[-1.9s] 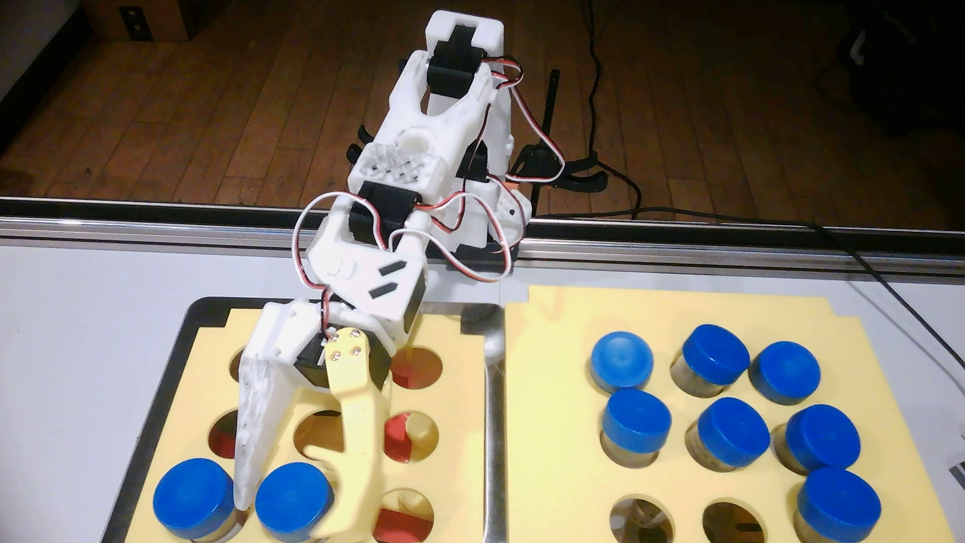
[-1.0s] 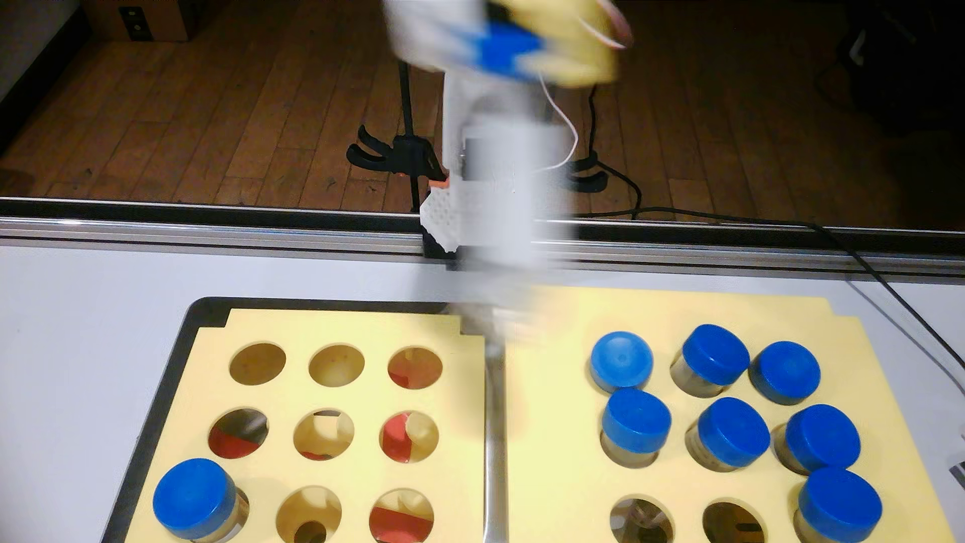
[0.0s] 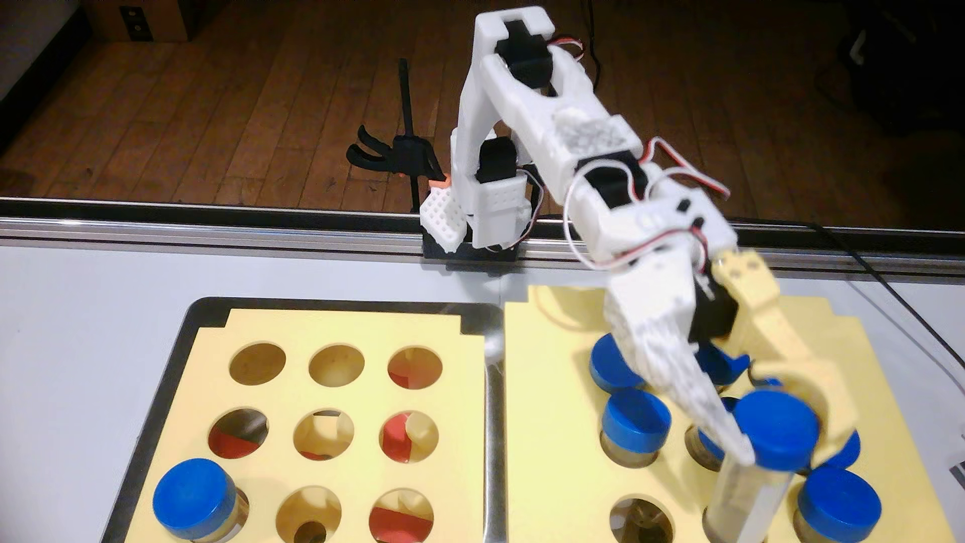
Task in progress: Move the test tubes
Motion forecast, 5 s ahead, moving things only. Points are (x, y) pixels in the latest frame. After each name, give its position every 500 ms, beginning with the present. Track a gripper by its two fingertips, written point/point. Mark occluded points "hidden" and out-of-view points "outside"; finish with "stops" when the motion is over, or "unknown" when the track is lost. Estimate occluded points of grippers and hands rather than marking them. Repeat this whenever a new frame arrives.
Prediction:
clear test tube with blue cap: (757, 474) (753, 515) stops
clear test tube with blue cap: (201, 504) (201, 504) (201, 504) (201, 504) (197, 506) (192, 509) (193, 510) (193, 510) (193, 510) (190, 504) (274, 263)
white and yellow robot gripper: (749, 460)/(822, 459) (689, 497)/(793, 483) (485, 343)/(648, 319) (241, 419)/(361, 453) (151, 455)/(238, 505) (165, 464)/(225, 501) (176, 469)/(268, 514) (149, 436)/(244, 492) (151, 481)/(247, 542) (140, 497)/(198, 538) (187, 209)/(268, 239)

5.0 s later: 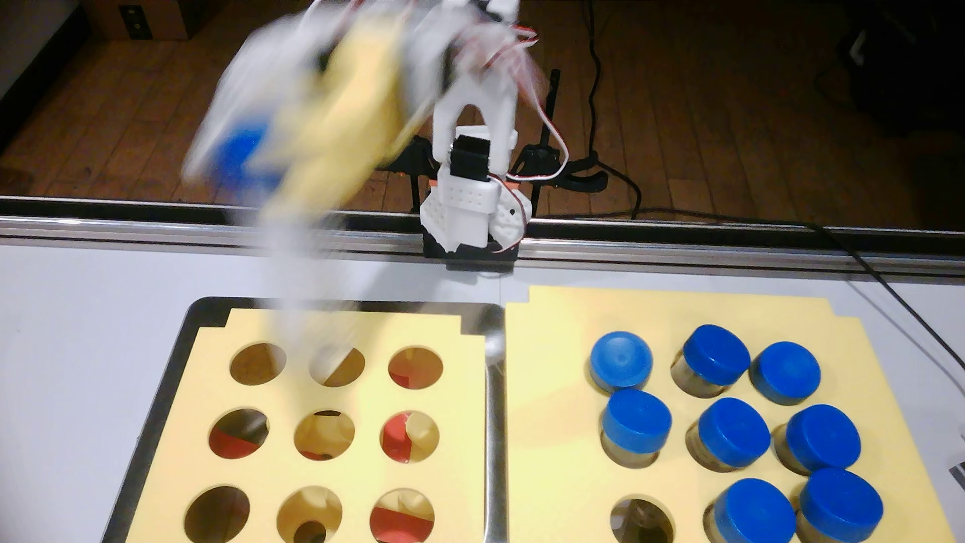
clear test tube with blue cap: (284, 237) (615, 341) (712, 397) (681, 446) (674, 490) (653, 514) stops
white and yellow robot gripper: (193, 176)/(277, 207) (576, 311)/(657, 323) (693, 381)/(774, 385) (658, 443)/(734, 453) (646, 503)/(726, 509) (601, 521)/(747, 503) (485, 246)/(694, 240) outside outside (452, 308)/(478, 315) (452, 308)/(478, 315)

